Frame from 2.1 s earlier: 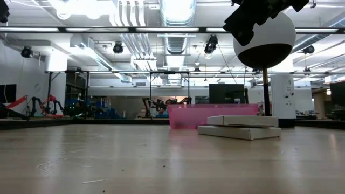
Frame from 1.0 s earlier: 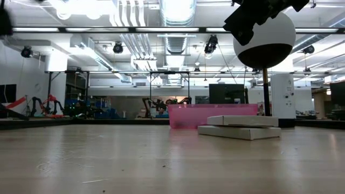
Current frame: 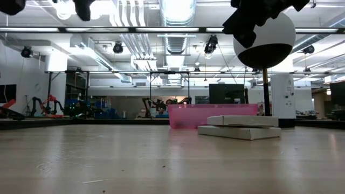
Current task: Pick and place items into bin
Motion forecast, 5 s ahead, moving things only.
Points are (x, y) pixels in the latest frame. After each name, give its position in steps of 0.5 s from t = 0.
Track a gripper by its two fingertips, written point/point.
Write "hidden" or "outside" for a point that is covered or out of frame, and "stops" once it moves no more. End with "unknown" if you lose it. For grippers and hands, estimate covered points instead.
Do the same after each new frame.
robot's left gripper: outside (93, 11)/(93, 11) (85, 19)/(85, 19) (86, 25)/(86, 25) (86, 26)/(86, 26) (86, 27)/(86, 27) stops
robot's right gripper: (223, 27)/(222, 31) (221, 12)/(217, 22) outside/(218, 22) (222, 46)/(215, 58) (222, 102)/(219, 101) (217, 105)/(216, 103) (217, 99)/(212, 92) (225, 134)/(219, 118) (224, 133)/(222, 119) (223, 129)/(223, 123) (220, 122)/(220, 120)

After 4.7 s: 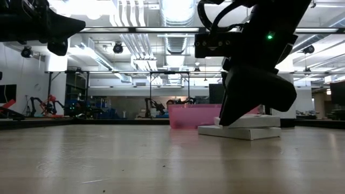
flat white cardboard box: (246, 121) (241, 121) (241, 121) (242, 121) (242, 121) (238, 117) (232, 106) (236, 97) (240, 71) (262, 46) hidden
flat white cardboard box: (239, 132) (239, 132) (239, 132) (239, 132) (239, 132) (240, 132) (244, 132) (249, 133) stops
robot's right gripper: (223, 127)/(222, 123) (210, 106)/(211, 103) (221, 110)/(217, 99) (230, 130)/(224, 112) (222, 133)/(219, 118) (217, 128)/(217, 122) (209, 103)/(209, 101) (214, 85)/(213, 83) (219, 58)/(219, 58) (257, 8)/(257, 9) outside

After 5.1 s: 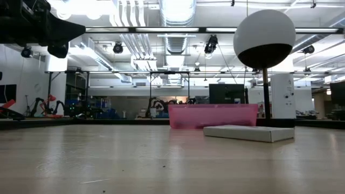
robot's right gripper: outside outside outside outside outside outside outside outside outside (298, 6)/(284, 27) (226, 66)/(238, 80)

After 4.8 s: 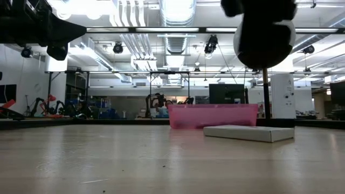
flat white cardboard box: (249, 133) (249, 133) (248, 133) (247, 133) (251, 134) (259, 134) (264, 134) (267, 129) (276, 102) (304, 67) (325, 41)
robot's right gripper: (243, 54)/(250, 69) (234, 101)/(250, 106) (239, 122)/(257, 124) (237, 133)/(256, 132) (246, 136)/(260, 136) (256, 137)/(260, 138) (263, 138)/(263, 138) (260, 121)/(260, 121) (255, 104)/(255, 104) (283, 67)/(283, 67) outside

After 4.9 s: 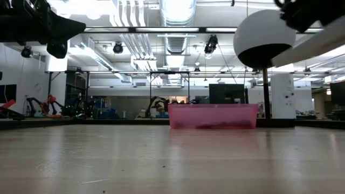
robot's right gripper: (338, 43)/(338, 43) outside outside outside outside outside (301, 0)/(304, 11) outside outside (265, 18)/(265, 18) (273, 36)/(273, 36)

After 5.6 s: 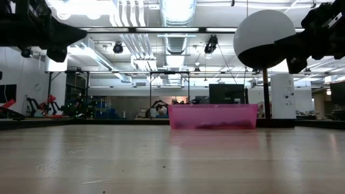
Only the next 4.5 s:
robot's left gripper: (86, 37)/(86, 37) (86, 49)/(86, 49) stops

